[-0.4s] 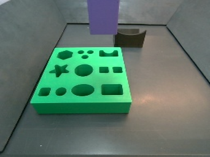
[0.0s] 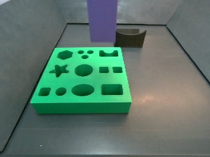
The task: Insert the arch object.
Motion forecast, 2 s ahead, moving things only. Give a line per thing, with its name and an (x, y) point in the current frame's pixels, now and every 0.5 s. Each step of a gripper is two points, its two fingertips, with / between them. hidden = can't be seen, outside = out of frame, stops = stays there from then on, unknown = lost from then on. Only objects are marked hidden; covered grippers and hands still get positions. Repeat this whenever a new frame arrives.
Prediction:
purple arch block: (103, 13) (107, 25) (109, 28) (111, 29) (111, 31)
robot gripper: outside (93, 14)/(121, 15) (96, 18)/(122, 19) (98, 19)/(124, 20) (99, 24)/(124, 24)

